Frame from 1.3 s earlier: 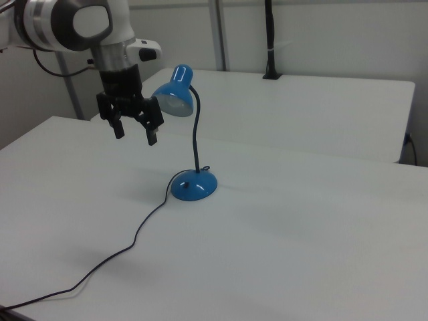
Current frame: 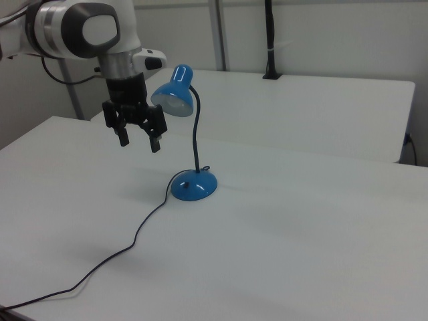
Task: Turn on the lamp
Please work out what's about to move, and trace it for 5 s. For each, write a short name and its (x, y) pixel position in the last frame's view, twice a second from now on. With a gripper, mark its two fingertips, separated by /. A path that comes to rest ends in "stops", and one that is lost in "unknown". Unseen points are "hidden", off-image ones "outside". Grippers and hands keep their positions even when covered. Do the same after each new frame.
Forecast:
gripper: (156, 150)/(128, 145) (152, 155)/(143, 154) (164, 165)/(163, 165) (176, 165)/(176, 165) (178, 158)/(178, 158) (156, 160)/(156, 160) (165, 171)/(165, 171) (176, 170)/(176, 170) (181, 174)/(180, 174) (179, 178)/(179, 178) (181, 177)/(181, 177)

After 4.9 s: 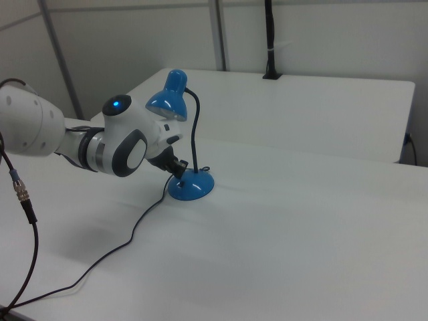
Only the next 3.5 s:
gripper: (181, 176)/(181, 176) (181, 178)/(181, 177) (182, 178)/(182, 178) (182, 178)/(182, 178) (184, 178)/(183, 178) (187, 177)/(186, 177) (172, 176)/(171, 176) (145, 165)/(140, 164)

